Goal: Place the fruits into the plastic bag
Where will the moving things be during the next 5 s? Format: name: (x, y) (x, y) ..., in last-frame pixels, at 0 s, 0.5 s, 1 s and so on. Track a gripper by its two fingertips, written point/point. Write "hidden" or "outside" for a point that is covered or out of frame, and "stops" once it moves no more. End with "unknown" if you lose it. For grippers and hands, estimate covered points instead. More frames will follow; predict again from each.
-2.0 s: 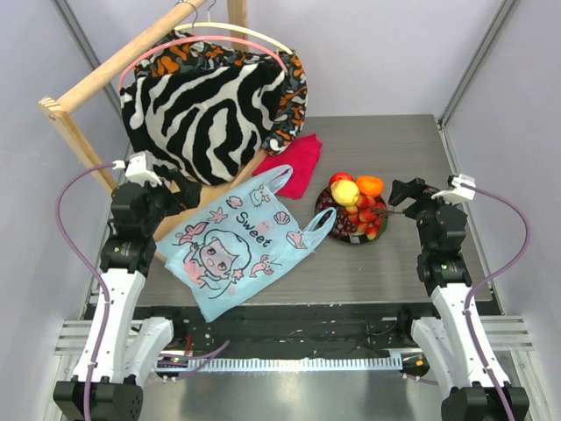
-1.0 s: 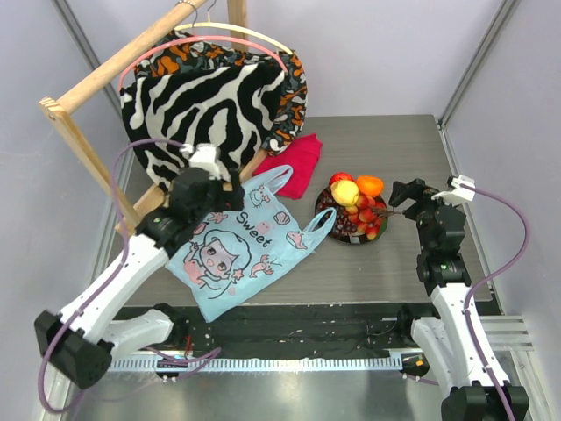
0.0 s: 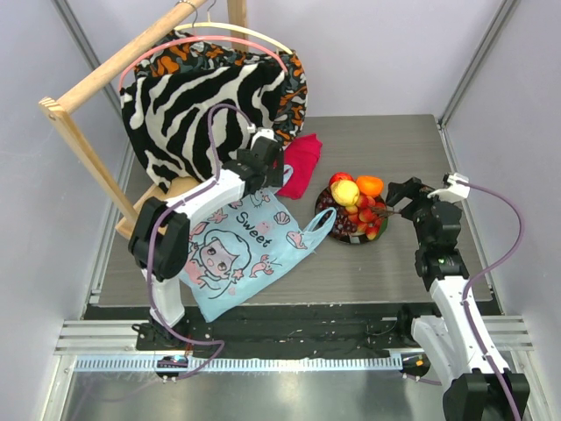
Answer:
light blue plastic bag: (241, 241) (241, 241) (241, 241) (242, 241) (242, 240) (250, 222) (255, 214) (256, 213) (259, 211) (295, 175) (304, 167)
robot's left gripper: (249, 177)/(275, 178) (255, 183)/(275, 185) (260, 187)/(281, 193) (264, 187)/(274, 190) (268, 184)/(268, 184) (253, 157)/(254, 157) (253, 145)/(254, 145) (246, 143)/(246, 143) (247, 148)/(247, 148) (236, 144)/(253, 150) (239, 159)/(255, 164)
robot's right gripper: (392, 184)/(418, 195) (391, 183)/(417, 194) (391, 183)/(417, 194) (390, 183)/(416, 194) (382, 185)/(406, 192) (326, 176)/(348, 167) (306, 182)/(327, 170) (296, 189)/(316, 176) (280, 195)/(288, 191) (315, 156)/(316, 156) (295, 162)/(295, 162)

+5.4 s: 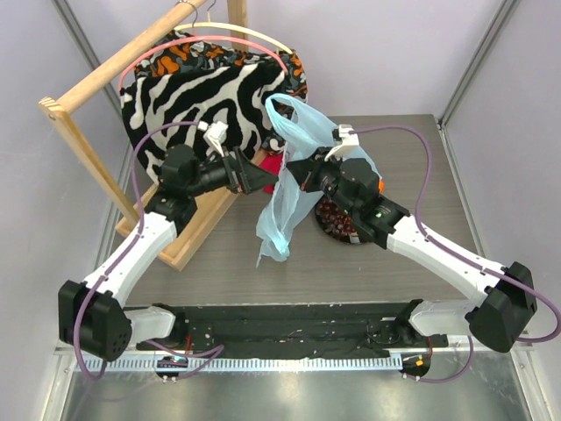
light blue plastic bag: (305, 168) (306, 174) (307, 174) (294, 168) (284, 167) (280, 172) (280, 176) stops
robot's left gripper: (263, 173)/(277, 176) (285, 165)/(297, 166) (295, 158)/(295, 158) (246, 144)/(246, 144) (251, 163)/(251, 163) (249, 154)/(249, 154) stops
robot's right gripper: (289, 164)/(289, 164) (297, 170)/(297, 170) (301, 170)/(301, 170) (335, 145)/(335, 145) (325, 151)/(325, 151) (311, 156)/(335, 158) (321, 163)/(346, 159) (346, 171)/(378, 174) (344, 181)/(374, 183) (337, 184)/(366, 188) (335, 187)/(364, 190)

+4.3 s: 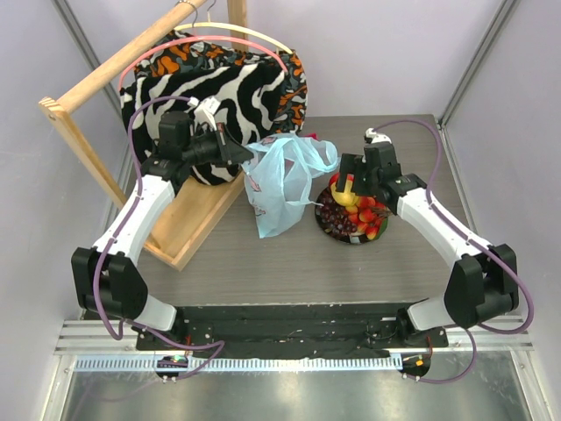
yellow pear: (345, 192) (345, 192) (345, 193) (346, 187) (355, 170) (354, 143) (303, 128) (272, 162) (283, 181) (290, 189) (286, 207)
robot's right gripper: (338, 184)/(367, 188) (336, 186)/(364, 190) (335, 187)/(361, 191) (336, 186)/(357, 189) (349, 170)/(371, 174) (366, 135)/(390, 140) (287, 123)/(308, 119) (259, 176)/(277, 166) (286, 180)/(310, 174) (273, 181)/(295, 175) (276, 203)/(296, 197)

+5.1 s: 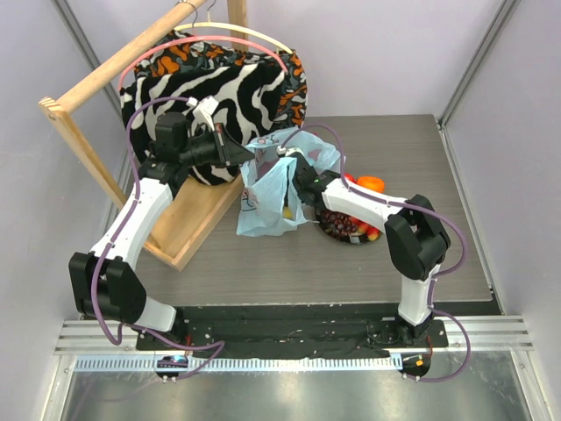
light blue plastic bag: (281, 182) (281, 182) (279, 178) (278, 180) (270, 186) (294, 187) (290, 181) (281, 193) stops
yellow pear: (287, 209) (286, 209) hidden hidden hidden hidden (274, 228) hidden hidden hidden hidden
robot's left gripper: (253, 154)/(253, 154) (253, 154)/(253, 154) (253, 155)/(253, 155) (252, 155)/(253, 155) (252, 155)/(253, 155) (252, 155)/(252, 155) (252, 155)/(252, 155) (251, 155)/(251, 155) (244, 157)/(245, 157) stops
robot's right gripper: (278, 204)/(298, 199) (276, 206)/(298, 200) (269, 203)/(295, 196) (268, 180)/(293, 170) (291, 166)/(317, 157) (272, 170)/(294, 161) (261, 207)/(279, 192) (302, 174)/(328, 162) (360, 145)/(395, 149) (385, 171)/(412, 183) (393, 203)/(412, 216)

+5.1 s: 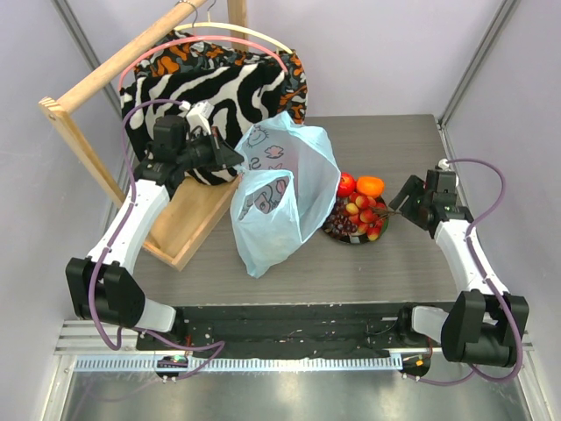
red lychee bunch with leaf: (367, 216) (367, 216) (367, 216) (367, 216) (370, 215) (373, 218) (378, 211) (381, 184) (357, 158) (314, 151) (320, 162)
orange: (370, 186) (370, 186) (370, 186) (370, 186) (371, 186) (371, 188) (370, 193) (369, 197) stops
robot's right gripper: (392, 204)/(411, 217) (388, 208)/(403, 219) (387, 206)/(399, 216) (389, 208)/(396, 213) (394, 204)/(398, 207) (394, 207)/(397, 210) (398, 204)/(401, 207) (406, 178)/(409, 181) (415, 93)/(417, 93) (324, 108)/(326, 106) (332, 117)/(335, 115)

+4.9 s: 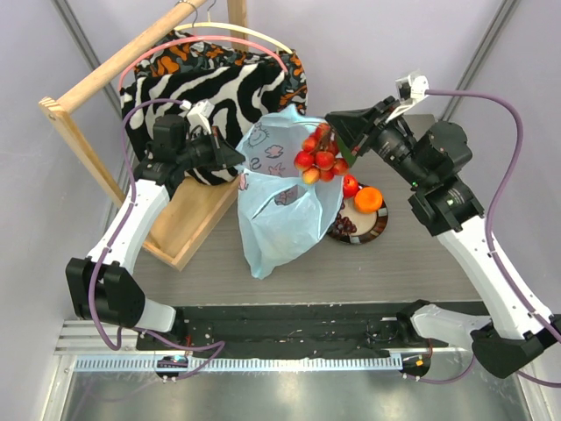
light blue plastic bag: (288, 190) (286, 192) (286, 199) (284, 201) (287, 201) (289, 202) (292, 202) (292, 202) (286, 205) stops
red lychee bunch with leaf: (322, 155) (315, 180) (305, 201) (306, 213) (307, 218) hidden hidden hidden (305, 221) stops
robot's left gripper: (244, 157)/(244, 157) (244, 157)/(244, 157) (244, 157)/(244, 157) (244, 158)/(244, 158) (244, 159)/(244, 159) (243, 159)/(243, 159) (241, 160)/(241, 160) (233, 160)/(233, 160) (222, 157)/(222, 157) stops
robot's right gripper: (328, 114)/(331, 113) (307, 144)/(310, 143) (294, 169)/(296, 168) (300, 186)/(302, 185) (295, 190)/(310, 186) (289, 180)/(312, 172) (304, 160)/(332, 154) (380, 135)/(409, 145) (376, 182)/(398, 194) (368, 196)/(389, 206) (369, 199)/(388, 208)

